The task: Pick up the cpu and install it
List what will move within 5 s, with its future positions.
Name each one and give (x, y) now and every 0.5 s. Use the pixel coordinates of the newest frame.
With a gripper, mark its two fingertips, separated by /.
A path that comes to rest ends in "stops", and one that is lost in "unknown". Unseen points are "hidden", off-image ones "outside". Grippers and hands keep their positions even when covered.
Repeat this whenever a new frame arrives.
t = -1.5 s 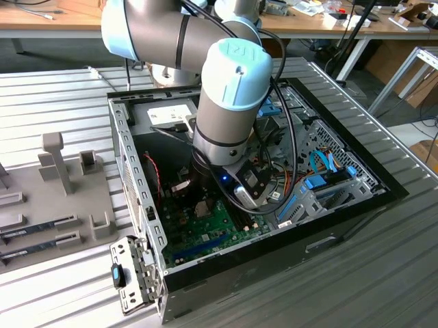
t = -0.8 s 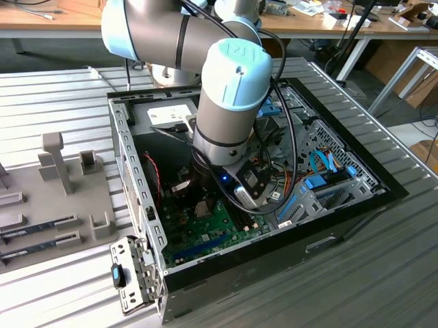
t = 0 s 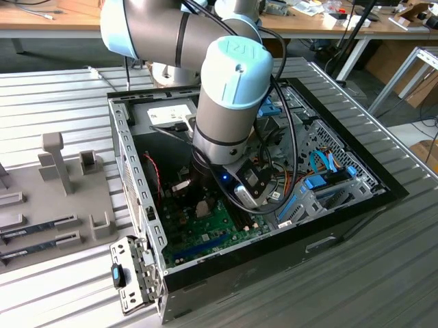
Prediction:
gripper: (212, 205)/(193, 211) (213, 203)/(194, 209) (210, 203)/(199, 207) (211, 203)/(211, 203) (214, 200)/(214, 200) (219, 198)/(219, 198) (221, 196)/(221, 196) (221, 196)/(221, 196) (221, 196)/(221, 196) (221, 195)/(220, 195) (217, 186)/(217, 186)

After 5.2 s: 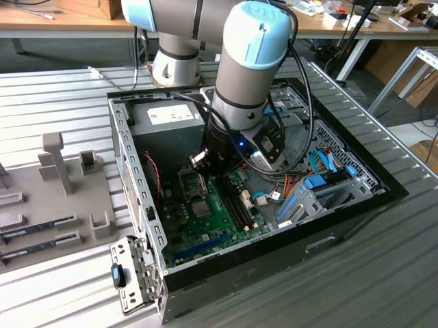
gripper: (217, 183)/(216, 183) (218, 173)/(217, 173) (219, 166)/(218, 166) (218, 165)/(218, 165) (217, 165)/(217, 165) (216, 165)/(216, 166) (216, 166)/(216, 166) (215, 165)/(214, 165) (213, 164)/(213, 164) (211, 162)/(211, 162) (210, 161)/(210, 161)

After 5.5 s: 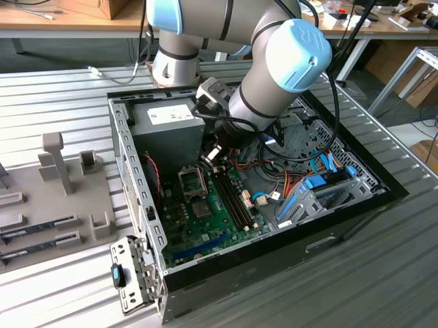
gripper: (209, 161)/(209, 161) (209, 161)/(208, 161) (208, 161)/(208, 161) (207, 162)/(207, 162) (207, 162)/(207, 162) (206, 163)/(206, 163) (205, 163)/(205, 163) (204, 164)/(204, 164) (203, 165)/(203, 165) stops

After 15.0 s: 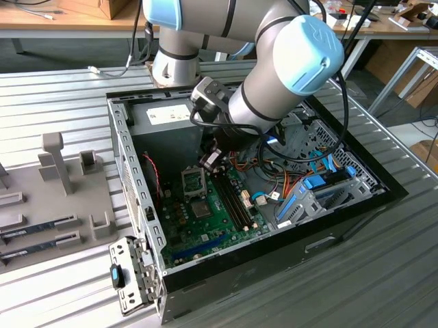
gripper: (205, 162)/(204, 162) (205, 162)/(205, 162) (205, 161)/(205, 162) (205, 161)/(205, 161) (206, 161)/(205, 161) (207, 163)/(206, 163) (208, 165)/(208, 165) (209, 166)/(209, 166) (210, 167)/(209, 167) (210, 168)/(210, 168) (211, 170)/(211, 170)

